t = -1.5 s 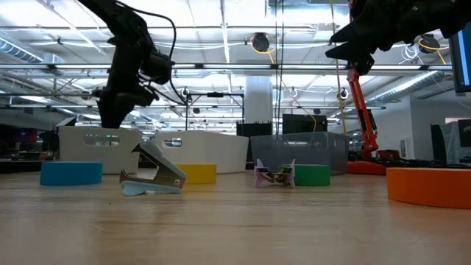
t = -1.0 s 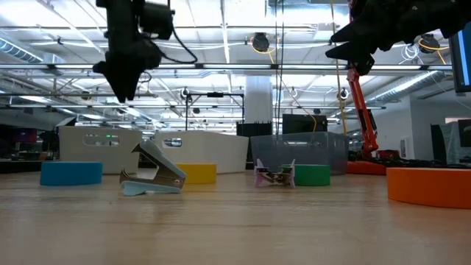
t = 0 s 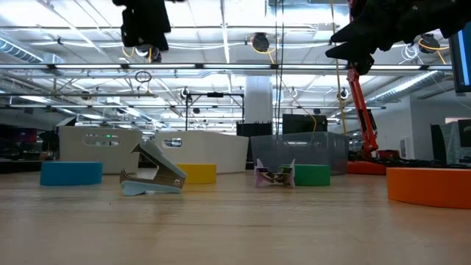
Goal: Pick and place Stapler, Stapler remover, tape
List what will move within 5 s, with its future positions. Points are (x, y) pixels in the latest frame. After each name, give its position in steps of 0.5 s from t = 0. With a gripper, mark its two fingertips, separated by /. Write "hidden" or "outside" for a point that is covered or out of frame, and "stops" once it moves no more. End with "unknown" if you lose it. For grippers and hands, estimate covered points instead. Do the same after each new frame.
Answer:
light blue staple remover: (153, 170) (153, 170) (153, 170) (153, 170) (153, 170) (153, 170) (152, 170) (145, 168) (141, 166) (144, 148) (195, 97)
robot's left gripper: (166, 51)/(167, 34) (154, 114)/(153, 99) (161, 144)/(162, 130) (157, 147)/(157, 131) (166, 149)/(166, 133) (158, 158)/(158, 142) (153, 158)/(153, 142) (152, 151)/(151, 145) (151, 147)/(151, 146) (151, 134)/(150, 134) (182, 75)/(182, 75)

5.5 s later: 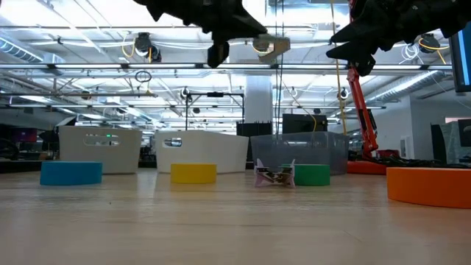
light blue staple remover: (273, 47) (277, 20) (281, 5) (283, 3) (283, 3) (283, 4) (283, 5) (284, 5) (284, 5) (287, 15) (291, 38)
robot's left gripper: (264, 32)/(264, 32) (267, 9)/(267, 9) outside outside outside outside outside outside outside outside (252, 21)/(257, 5)
robot's right gripper: (331, 41)/(327, 55) (314, 23)/(313, 35) (295, 14)/(296, 30) (293, 1)/(293, 20) (293, 3)/(293, 18) (287, 7)/(287, 19) (288, 10)/(288, 19) (288, 14)/(288, 15) (288, 14)/(288, 14) (288, 17)/(288, 18) (297, 55)/(297, 55)

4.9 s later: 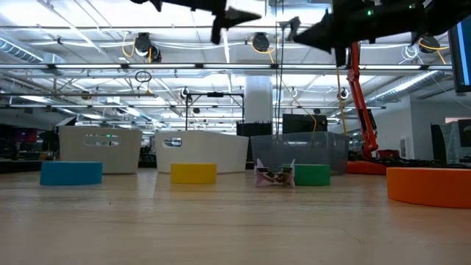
light blue staple remover: (291, 28) (294, 79) (296, 107) (301, 124) hidden hidden hidden hidden hidden hidden hidden
robot's left gripper: (261, 12)/outside (235, 34)/(242, 22) (229, 43)/(235, 32) (198, 31)/(204, 19) (176, 30)/(181, 18) (175, 32)/(181, 19) (175, 30)/(181, 17) (176, 29)/(181, 15) (179, 24)/(182, 8) (180, 12)/outside outside
robot's right gripper: (293, 40)/(293, 40) (304, 85)/(304, 85) (306, 112)/(306, 112) (314, 133)/(314, 133) (328, 150)/(328, 150) (333, 155)/(333, 155) (329, 154)/(329, 155) (317, 139)/(318, 139) (298, 62)/(297, 64) (299, 49)/(296, 50) (299, 85)/(288, 85)

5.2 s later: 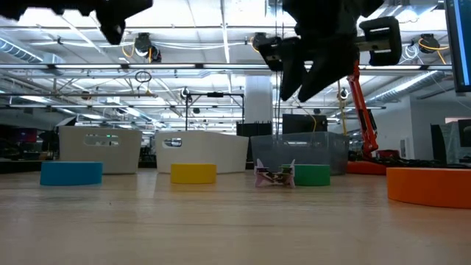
pink staple remover: (274, 175) (274, 175) (274, 175) (276, 175) (275, 175) (267, 175) (245, 144) (251, 97) (279, 118) hidden hidden
robot's left gripper: outside (124, 43)/(112, 24) (111, 38)/(98, 19) (110, 40)/(97, 22) (111, 41)/(99, 22) (111, 41)/(99, 21) (112, 41)/(100, 22) (112, 38)/(100, 19) (116, 41)/(106, 23) stops
robot's right gripper: (298, 100)/(283, 99) (299, 154)/(281, 150) (295, 167)/(275, 160) (294, 172)/(277, 166) (293, 177)/(287, 175) (285, 174)/(285, 174) (256, 147)/(256, 147) (258, 90)/(258, 90) (286, 120)/(286, 120) (294, 141)/(294, 141) (297, 150)/(297, 150)

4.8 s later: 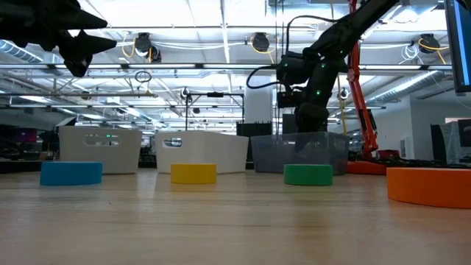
green tape roll: (308, 175) (308, 175) (308, 175) (308, 175) (308, 175) (308, 175) (308, 175) (310, 175) (308, 168) (259, 92) (222, 45)
robot's right gripper: (296, 150)/(296, 150) (300, 153)/(300, 153) (299, 155)/(300, 155) (296, 148)/(297, 147) (292, 72)/(290, 75) (330, 65)/(317, 69) (332, 137)/(308, 137) (336, 177)/(312, 176) (329, 181)/(322, 180) (273, 104)/(269, 103) (212, 31)/(212, 31)

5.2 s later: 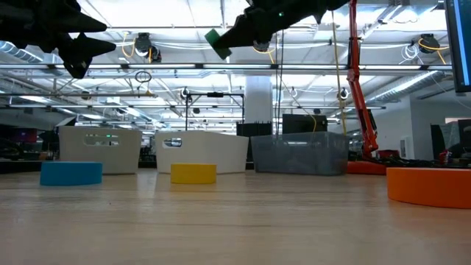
green tape roll: (218, 44) (210, 64) (203, 36) (199, 12) hidden (210, 0) (207, 0) (207, 0) (208, 1) (206, 2) (204, 27)
robot's left gripper: (115, 46)/(106, 28) (118, 46)/(110, 29) (126, 2)/outside outside (195, 4)/outside (189, 16)/outside (199, 3)/outside (202, 8)/outside (203, 9)/outside (204, 4)/(205, 1) (201, 32)/(202, 29)
robot's right gripper: (214, 42)/(214, 42) (207, 69)/(207, 69) (199, 42)/(199, 43) outside outside outside outside outside outside outside (237, 8)/(228, 24)

